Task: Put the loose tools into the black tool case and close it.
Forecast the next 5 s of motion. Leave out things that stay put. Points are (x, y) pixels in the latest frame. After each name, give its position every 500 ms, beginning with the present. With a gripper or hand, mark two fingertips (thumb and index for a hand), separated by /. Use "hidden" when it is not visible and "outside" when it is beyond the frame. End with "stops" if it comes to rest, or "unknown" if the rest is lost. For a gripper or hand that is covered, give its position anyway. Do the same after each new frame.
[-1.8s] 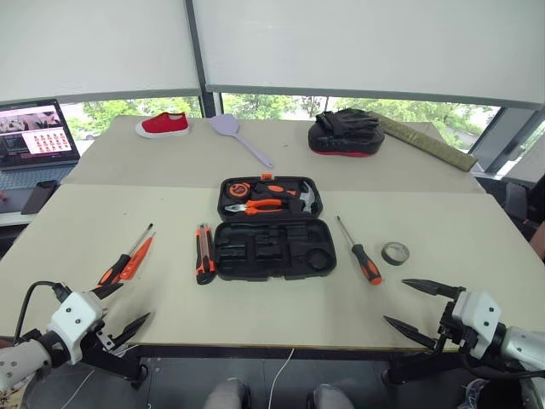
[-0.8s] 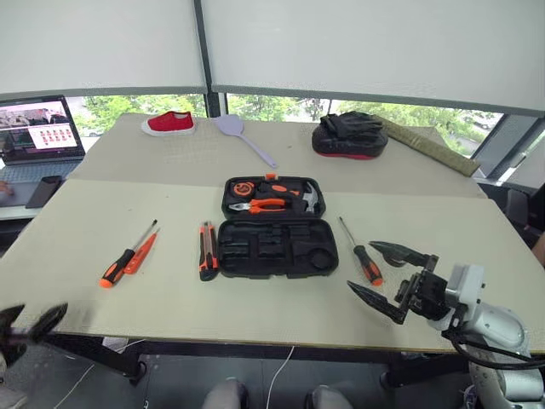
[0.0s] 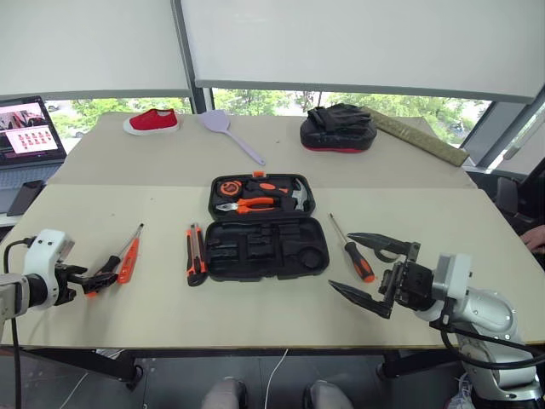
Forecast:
black and orange screwdriver: (111, 265) (77, 228) (164, 225) (252, 221) (252, 225) stops
left gripper: (104, 273)/(118, 276) (68, 238)/(82, 242) (158, 228)/(165, 233) (247, 217)/(249, 225) (251, 218)/(254, 227) (256, 220)/(259, 227) (259, 222)/(261, 228) (260, 223)/(261, 228) (240, 210)/(250, 228) (215, 228)/(224, 262) (215, 248)/(222, 290)
right gripper: (347, 234)/(328, 280) (358, 227)/(336, 271) (365, 222)/(344, 264) (373, 218)/(352, 256) (373, 218)/(351, 255) (372, 222)/(350, 258) (371, 224)/(349, 261) (371, 225)/(349, 262) (400, 241)/(372, 270) (415, 260)/(384, 279) (391, 259)/(365, 276)

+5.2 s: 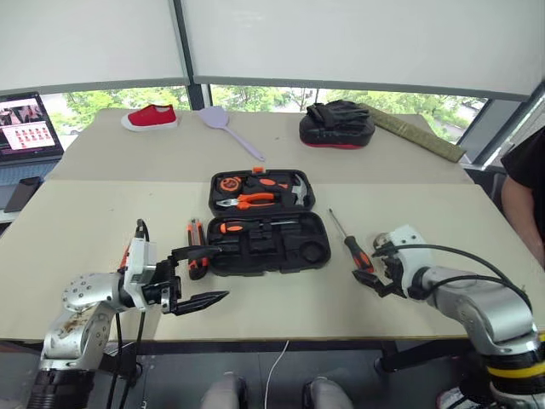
black and orange screwdriver: (251, 225) (248, 224) (247, 224) (244, 226) (244, 226) (244, 226) (244, 226) (237, 226) (236, 226) (237, 226) (242, 225)
black and orange screwdriver: (353, 245) (335, 235) (299, 216) (290, 225) (279, 226) (278, 228) (278, 228) (272, 229) (271, 229) (272, 229) (277, 228)
orange voltage tester: (127, 254) (126, 254) hidden (121, 257) (120, 257) (120, 257) (121, 257) (115, 260) (114, 260) (115, 260) (121, 257)
orange and black utility knife: (197, 250) (194, 248) (193, 249) (191, 251) (190, 251) (190, 251) (190, 251) (184, 252) (183, 252) (184, 251) (189, 249)
roll of black tape: (386, 245) (380, 241) (380, 240) (381, 240) (379, 240) (379, 240) hidden hidden hidden (370, 238) hidden
left gripper: (222, 250)/(229, 292) (218, 245)/(228, 285) (203, 237)/(223, 270) (193, 238)/(216, 265) (192, 245)/(214, 272) (195, 244)/(217, 270) (201, 235)/(223, 262) (199, 236)/(221, 262) (117, 273)/(149, 287) (17, 320)/(61, 319) (53, 307)/(84, 302)
right gripper: (374, 253)/(353, 272) (349, 236)/(338, 251) (314, 214)/(309, 229) (301, 217)/(300, 228) (290, 220)/(290, 229) (291, 208)/(293, 235) (266, 221)/(267, 225) (261, 225)/(261, 229) (289, 223)/(286, 244) (325, 222)/(317, 262) (319, 219)/(309, 263)
human hand: outside outside outside outside outside outside (503, 345)/(524, 366) (504, 343)/(525, 361) (507, 340)/(524, 364) (502, 343)/(519, 374) (502, 352)/(520, 381)

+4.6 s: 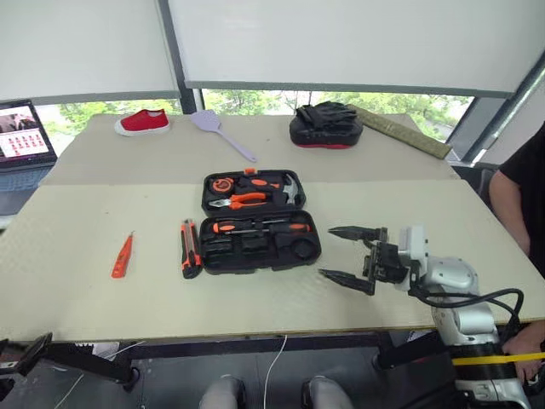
orange voltage tester: (123, 256) (121, 257) (119, 257) (172, 248) (233, 240) (241, 236) (239, 236) (236, 238) (237, 238) stops
left gripper: (8, 340)/(51, 333) (64, 298)/(92, 295) (121, 256)/(134, 256) (167, 246)/(175, 250) (225, 236)/(229, 243) (234, 232)/(237, 241) (233, 232)/(236, 241) (230, 229)/(233, 243) (230, 222)/(233, 244) (238, 232)/(240, 239) (238, 233)/(241, 238)
right gripper: (328, 230)/(318, 270) (317, 217)/(307, 262) (306, 204)/(295, 253) (319, 208)/(308, 254) (334, 212)/(323, 255) (338, 221)/(328, 263) (341, 229)/(329, 269) (342, 233)/(331, 272) (342, 238)/(331, 275) stops

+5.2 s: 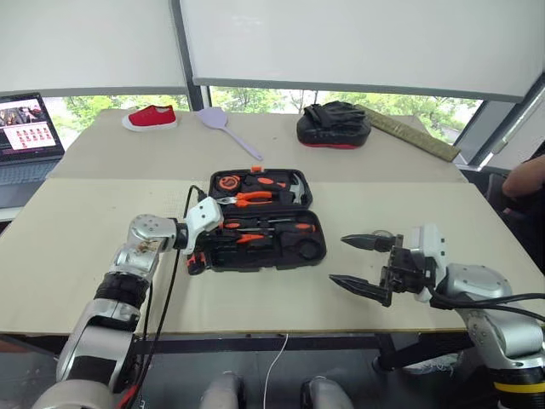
orange and black utility knife: (196, 245) (196, 245) (195, 246) (195, 246) (187, 242) (181, 239) (181, 234) (173, 239) (197, 233) (231, 242) (257, 250)
left gripper: (238, 233)/(241, 238) (107, 265)/(134, 272) (103, 271)/(136, 280) (168, 268)/(190, 270) (177, 263)/(190, 263) (173, 251)/(188, 251) (185, 228)/(202, 230) (181, 224)/(195, 229) (211, 217)/(217, 235) (242, 231)/(247, 247) (266, 242)/(270, 256)
right gripper: (341, 239)/(329, 275) (345, 236)/(333, 274) (342, 230)/(330, 269) (336, 224)/(325, 265) (333, 220)/(322, 262) (330, 217)/(320, 260) (327, 209)/(315, 251) (326, 208)/(315, 252) (335, 211)/(325, 257) (346, 221)/(337, 265) (355, 229)/(345, 272)

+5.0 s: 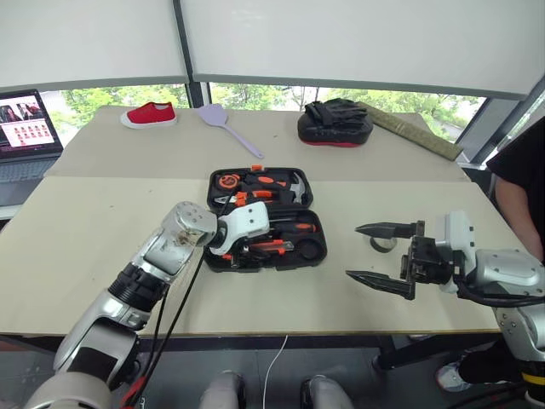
left gripper: (266, 242)/(270, 256) (271, 240)/(276, 257) (275, 231)/(282, 253) (258, 242)/(260, 245) (264, 248)/(265, 252) (259, 253)/(261, 256) (261, 251)/(263, 255) (258, 250)/(259, 253) (249, 248)/(256, 252) (225, 222)/(239, 254) (212, 245)/(219, 285)
right gripper: (355, 229)/(345, 272) (354, 227)/(344, 270) (353, 226)/(342, 267) (351, 228)/(339, 267) (352, 231)/(340, 270) (353, 232)/(340, 270) (353, 232)/(340, 270) (352, 232)/(340, 270) (365, 234)/(350, 269) (420, 248)/(393, 273) (437, 262)/(405, 279)

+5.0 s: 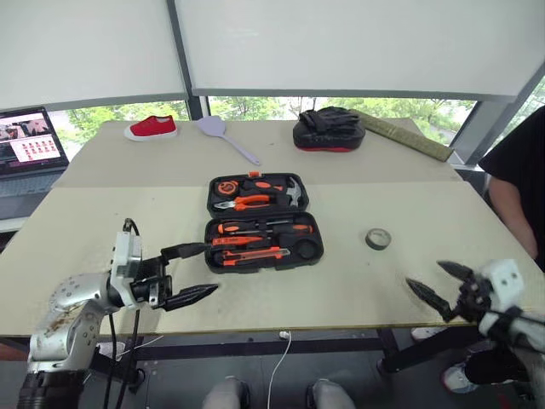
roll of black tape: (378, 239) (386, 244) (385, 241) (384, 240) (383, 241) (382, 243) (372, 244) (327, 241) (304, 244) (306, 248) (306, 250)
left gripper: (212, 245)/(219, 285) (231, 232)/(244, 268) (231, 234)/(245, 271) (232, 235)/(246, 272) (234, 236)/(248, 273) (235, 237)/(250, 273) (235, 237)/(250, 273) (233, 242)/(248, 279) (232, 246)/(246, 284) stops
right gripper: (437, 262)/(405, 279) (396, 230)/(374, 251) (385, 231)/(371, 240) (380, 233)/(370, 241) (379, 236)/(368, 252) (377, 238)/(366, 262) (366, 239)/(360, 255) (320, 238)/(316, 249) (299, 243)/(295, 254) (303, 246)/(299, 258) (304, 245)/(302, 259)

